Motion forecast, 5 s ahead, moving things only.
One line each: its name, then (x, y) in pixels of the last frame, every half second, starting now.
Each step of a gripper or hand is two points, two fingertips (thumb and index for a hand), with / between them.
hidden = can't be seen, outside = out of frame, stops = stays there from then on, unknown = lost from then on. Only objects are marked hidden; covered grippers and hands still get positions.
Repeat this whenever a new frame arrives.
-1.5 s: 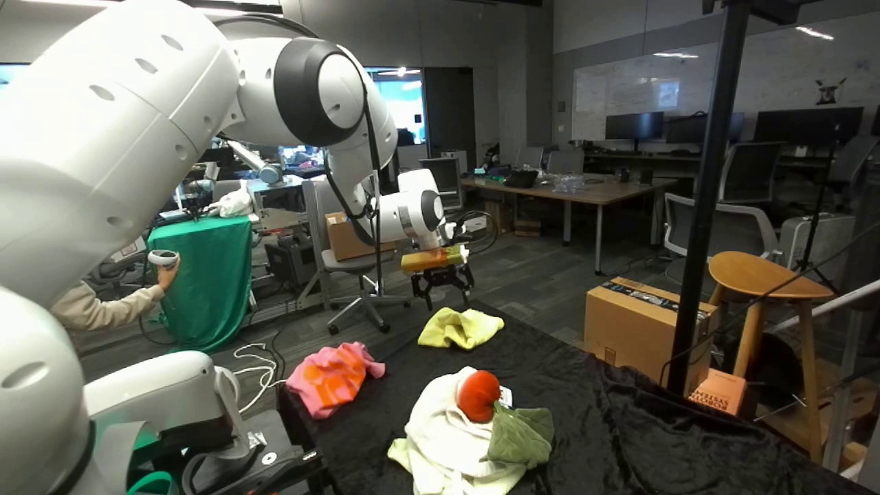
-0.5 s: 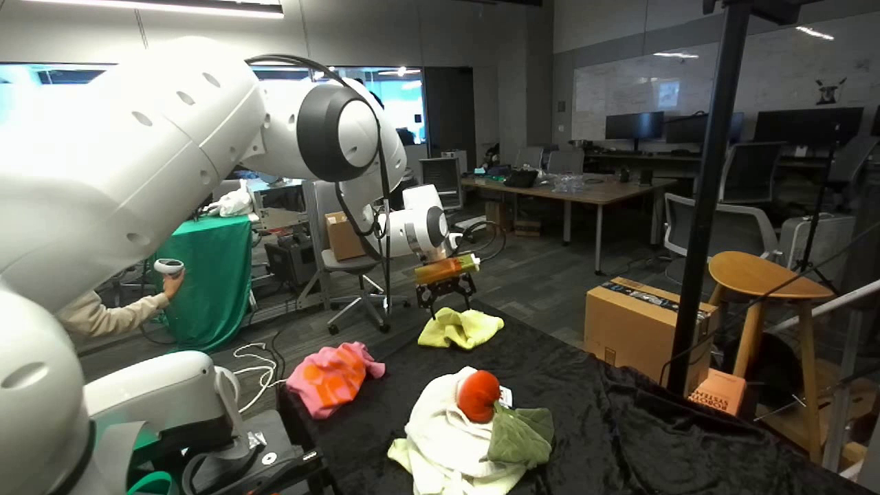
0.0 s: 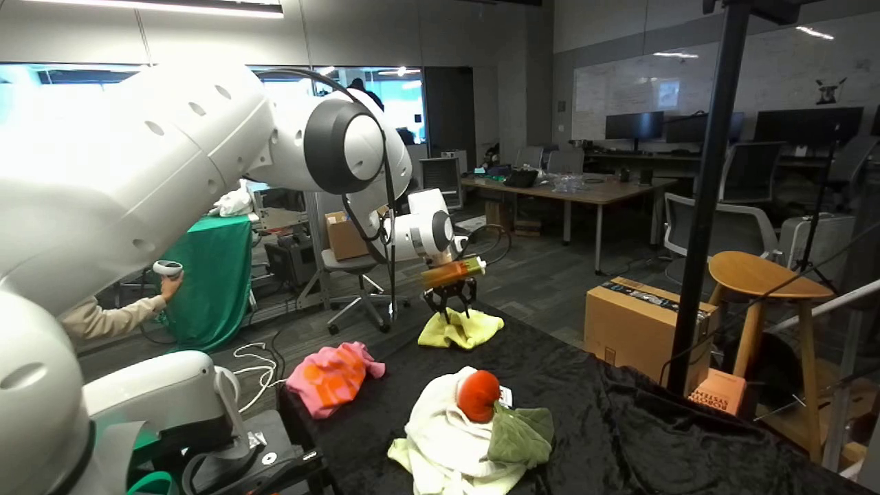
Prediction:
yellow cloth: (459, 329) (460, 328) (461, 327) (465, 313) (472, 313) (471, 327) (477, 343) (489, 360) (501, 377) (506, 384) (506, 384)
hand (holding controller) on the left: (165, 279)/(181, 274) outside outside (109, 201)/(122, 202) (99, 200)/(114, 201) (94, 221)/(110, 224) (93, 235)/(110, 238) (95, 239)/(111, 242) (97, 243)/(113, 245) stops
hand on the right: outside outside outside outside (91, 348)/(98, 357) (90, 349)/(98, 358) (89, 349)/(97, 359) (88, 349)/(97, 360) (87, 349)/(96, 360) (73, 352)/(83, 363) outside
gripper: (468, 315)/(449, 321) (463, 323)/(461, 323) (469, 315)/(467, 316) (483, 274)/(481, 275) (478, 255)/(476, 256) (478, 263)/(476, 264) (496, 300)/(493, 301) (515, 326)/(509, 327) (529, 328)/(499, 337) (508, 320)/(470, 332) (468, 331)/(430, 343)

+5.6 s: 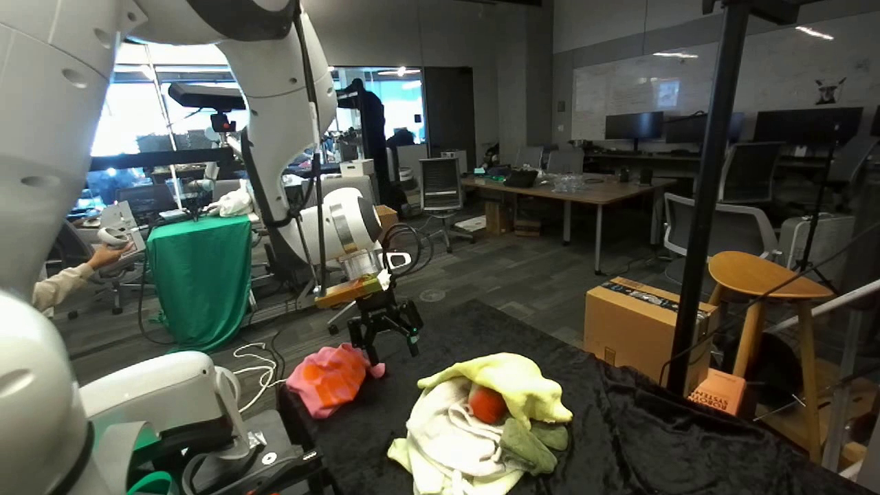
pink and orange cloth: (331, 377) (331, 377) (331, 377) (331, 377) (331, 377) (332, 378) (335, 375) (343, 371) (358, 363) (387, 355) (423, 353)
gripper: (415, 353)/(378, 362) (378, 344)/(346, 341) (370, 341)/(343, 330) (365, 358)/(340, 345) (364, 364)/(339, 351) (357, 366)/(346, 360) (356, 360)/(354, 359) (363, 351)/(361, 351) (381, 343)/(379, 342) (411, 333)/(409, 333) (449, 329)/(448, 328)

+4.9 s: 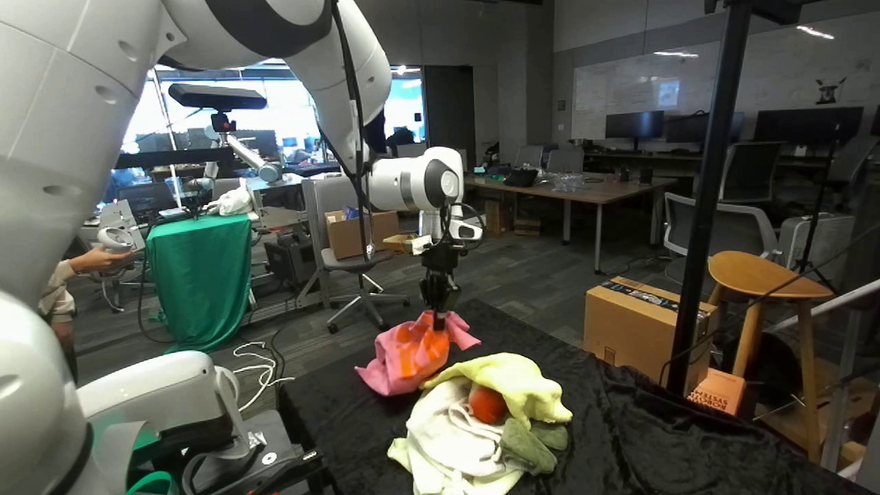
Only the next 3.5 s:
yellow cloth: (506, 384) (513, 387) (531, 413) (542, 433) stops
pink and orange cloth: (414, 353) (445, 355) (464, 375) (475, 393) (474, 397) (471, 394) stops
hand (holding controller) on the left: (107, 249)/(131, 256) (83, 256)/(106, 260) (69, 284)/(88, 289) (63, 296)/(78, 300) outside outside outside outside
gripper: (440, 329)/(438, 328) (477, 331)/(475, 330) (506, 367)/(505, 366) (502, 422)/(502, 421) (501, 426)/(499, 423) (491, 420)/(483, 410) (451, 412)/(437, 400) (413, 399)/(397, 387)

